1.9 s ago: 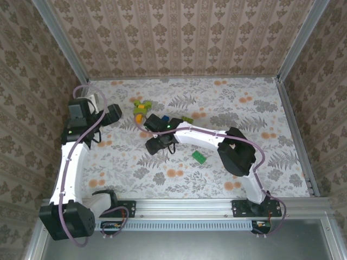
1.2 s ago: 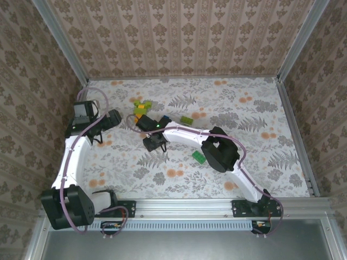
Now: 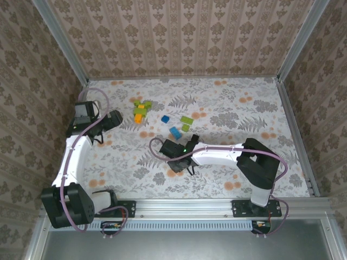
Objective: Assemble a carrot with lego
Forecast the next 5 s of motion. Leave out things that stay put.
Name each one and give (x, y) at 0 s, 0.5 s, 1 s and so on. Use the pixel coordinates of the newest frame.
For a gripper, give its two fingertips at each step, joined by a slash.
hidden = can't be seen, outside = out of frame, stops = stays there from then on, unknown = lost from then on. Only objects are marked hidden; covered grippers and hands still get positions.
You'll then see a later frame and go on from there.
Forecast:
robot's right gripper: (175, 165)/(180, 161) (174, 170)/(183, 163) (179, 161)/(191, 151) (196, 156)/(209, 148) (195, 159)/(206, 152) (197, 158)/(203, 154) (187, 158)/(193, 155) (174, 160)/(179, 156) (176, 162)/(181, 158) stops

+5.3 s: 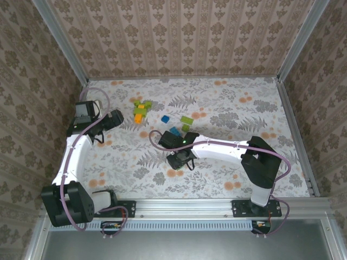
long light blue brick: (175, 133) (175, 133) (175, 133) (175, 133) (175, 133) (175, 133) (175, 133) (176, 133) (179, 134) (182, 137) (181, 148)
robot's right gripper: (175, 164)/(180, 160) (176, 164)/(181, 161) (176, 164)/(181, 161) (174, 168)/(179, 162) (173, 174)/(182, 163) (175, 145)/(186, 135) (170, 133)/(178, 126) (170, 136)/(178, 130) (172, 136)/(177, 132) (177, 137)/(181, 134) (180, 156)/(185, 152)

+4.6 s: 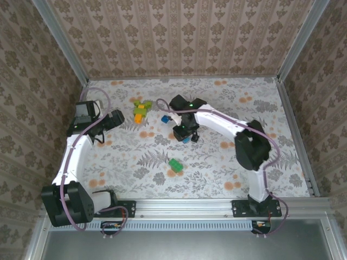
long light blue brick: (183, 137) (181, 151) (178, 161) (177, 164) (176, 164) (176, 164) (176, 165) (176, 165) hidden hidden hidden
robot's right gripper: (179, 138)/(184, 135) (179, 158)/(183, 154) (175, 163)/(179, 159) (174, 164)/(178, 160) (173, 165)/(178, 161) (173, 165)/(178, 162) (173, 167)/(178, 163) (173, 167)/(178, 163) (177, 173)/(179, 167) (178, 171)/(180, 165) (174, 165)/(178, 159)

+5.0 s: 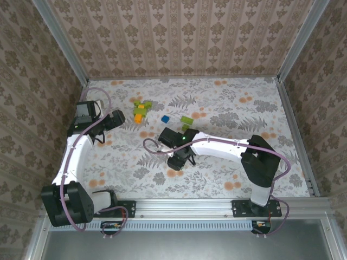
robot's right gripper: (174, 165)/(178, 159) (174, 156)/(183, 145) (193, 137)/(203, 129) (192, 142)/(200, 134) (193, 141)/(198, 136) (194, 138)/(198, 134) (184, 156)/(188, 152) (176, 161)/(180, 158) (175, 163)/(180, 159) stops

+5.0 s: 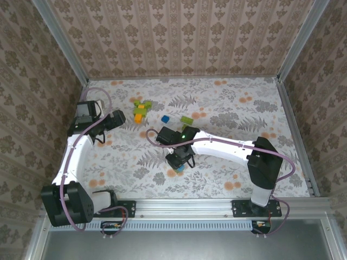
robot's right gripper: (175, 164)/(179, 160) (175, 165)/(180, 161) (175, 165)/(179, 160) (171, 163)/(175, 159) (170, 165)/(178, 158) (168, 147)/(180, 137) (183, 117)/(194, 110) (176, 117)/(186, 109) (179, 122)/(189, 115) (182, 122)/(189, 116) (186, 121)/(193, 116)

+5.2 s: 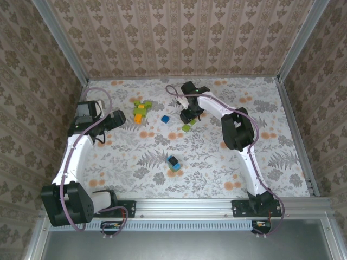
long lime green brick: (190, 120) (193, 120) (195, 132) (187, 149) (180, 156) (178, 158) stops
robot's right gripper: (187, 121)/(194, 116) (189, 120)/(194, 116) (196, 125)/(201, 123) (182, 150)/(187, 147) (172, 158)/(177, 154) (169, 159)/(175, 155) (169, 160)/(174, 155) (169, 160)/(174, 156) (169, 160)/(174, 156) (169, 160)/(174, 156) (171, 157)/(176, 154)

